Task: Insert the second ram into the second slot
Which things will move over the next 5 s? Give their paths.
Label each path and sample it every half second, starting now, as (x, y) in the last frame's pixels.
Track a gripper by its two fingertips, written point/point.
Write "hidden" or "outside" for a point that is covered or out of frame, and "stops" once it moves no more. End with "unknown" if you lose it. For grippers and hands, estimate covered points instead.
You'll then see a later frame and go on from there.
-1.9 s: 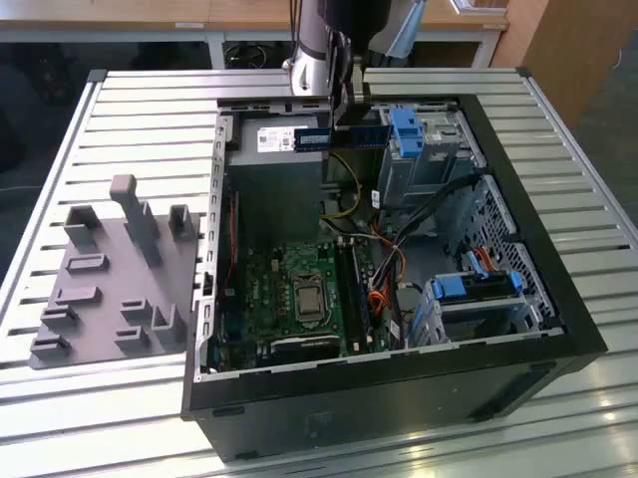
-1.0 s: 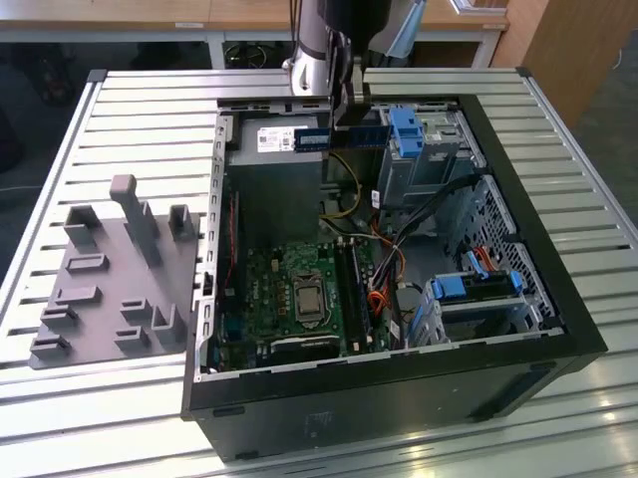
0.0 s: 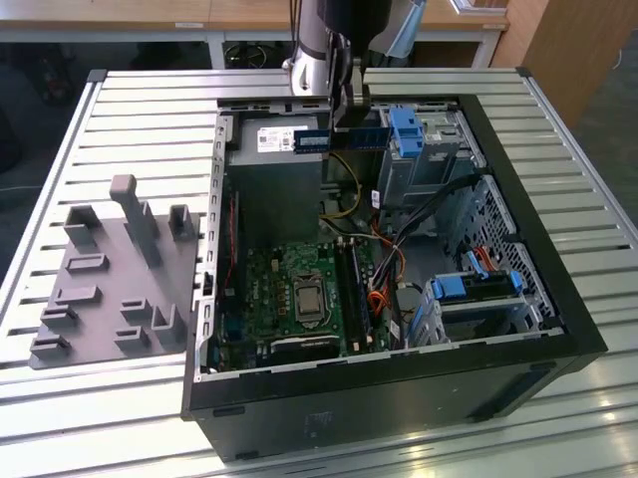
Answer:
blue RAM stick: (342, 140) (342, 140) (342, 140) (342, 140) (343, 140) (344, 145) (345, 152) (347, 159) (347, 166) (347, 174) (348, 182)
black robot gripper: (341, 146)/(341, 142) (340, 146)/(340, 142) (339, 146)/(340, 142) (339, 146)/(339, 142) (338, 146)/(339, 142) (339, 151)/(340, 147) (340, 158)/(341, 154) (341, 166)/(342, 162) (341, 173)/(342, 169) (342, 181)/(343, 178) (342, 190)/(343, 186)

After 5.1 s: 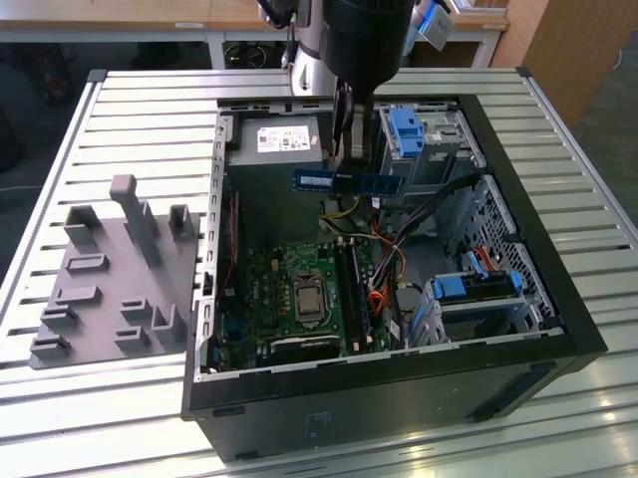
blue RAM stick: (348, 183) (348, 187) (348, 190) (348, 193) stops

